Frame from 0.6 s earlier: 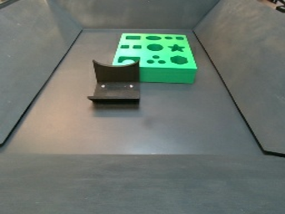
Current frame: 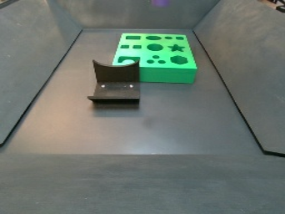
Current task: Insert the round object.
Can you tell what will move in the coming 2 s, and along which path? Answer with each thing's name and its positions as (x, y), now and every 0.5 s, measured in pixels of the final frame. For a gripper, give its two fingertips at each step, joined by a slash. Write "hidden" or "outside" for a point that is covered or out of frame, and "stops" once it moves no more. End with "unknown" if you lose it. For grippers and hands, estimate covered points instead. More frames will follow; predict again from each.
purple cylinder: (160, 1) (161, 13) (158, 28) (156, 37) (156, 41)
robot gripper: outside (151, 11)/(171, 10) (149, 26)/(168, 26) (148, 36)/(166, 36) (147, 41)/(165, 41)

